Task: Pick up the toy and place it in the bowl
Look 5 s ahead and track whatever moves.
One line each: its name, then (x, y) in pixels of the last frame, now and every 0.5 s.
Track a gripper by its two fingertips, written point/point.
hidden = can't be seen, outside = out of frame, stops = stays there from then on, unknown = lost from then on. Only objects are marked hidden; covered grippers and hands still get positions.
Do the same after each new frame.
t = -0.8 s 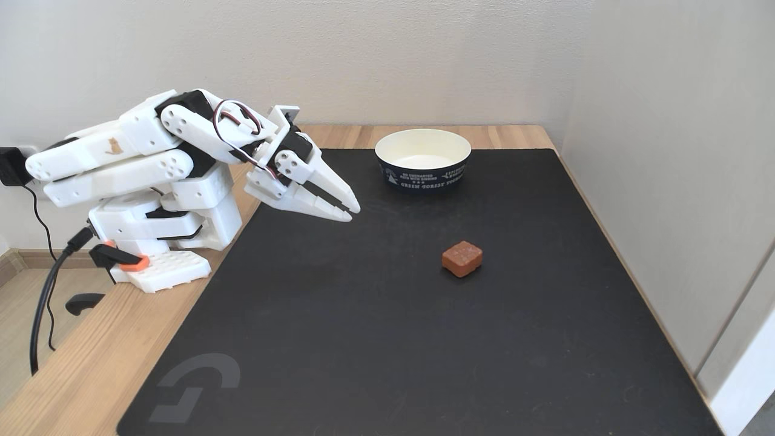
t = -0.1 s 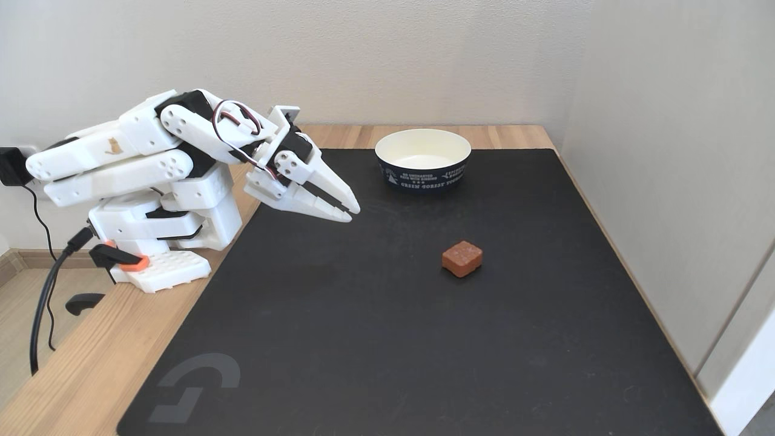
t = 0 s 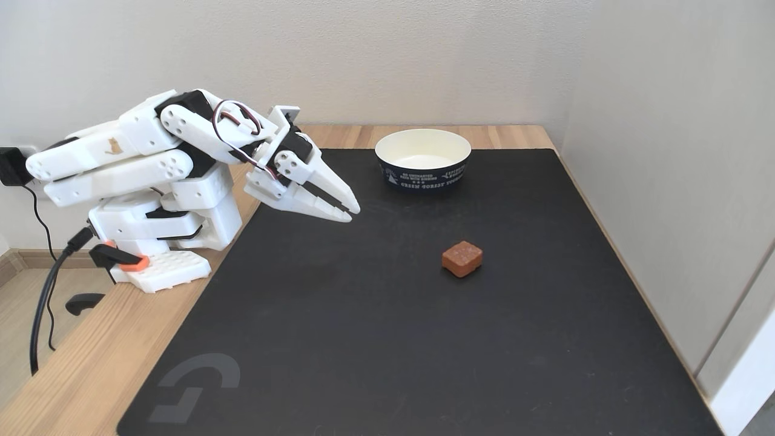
small brown toy block: (461, 259) (461, 259) (461, 259) (461, 259) (461, 259) (461, 259) (460, 259) (479, 212) (512, 117) (477, 121) (441, 124)
gripper: (353, 215)/(353, 215) (353, 215)/(353, 215) (355, 216)/(377, 189) (357, 182)/(382, 162) (427, 201)/(464, 205) (438, 265)/(474, 283) (448, 267)/(483, 285) (456, 259)/(460, 261) (492, 104)/(496, 102) (433, 114)/(437, 112) (407, 117)/(411, 116)

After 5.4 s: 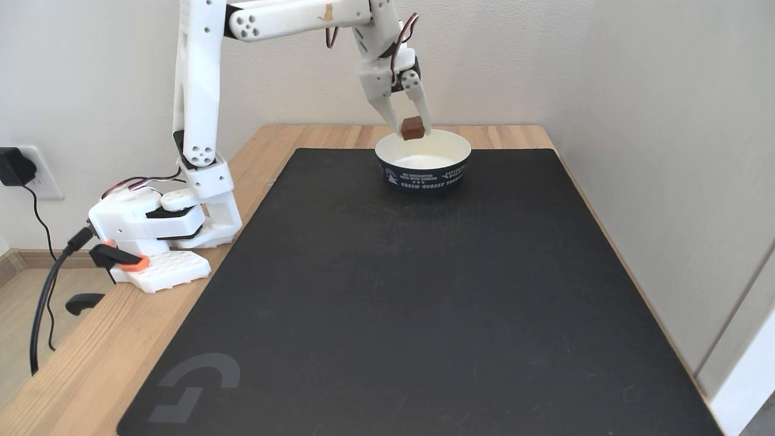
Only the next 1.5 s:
small brown toy block: (413, 127) (410, 168) stops
gripper: (407, 134)/(412, 132) (408, 134)/(424, 131) (421, 78)/(422, 77) (361, 208)/(362, 207)

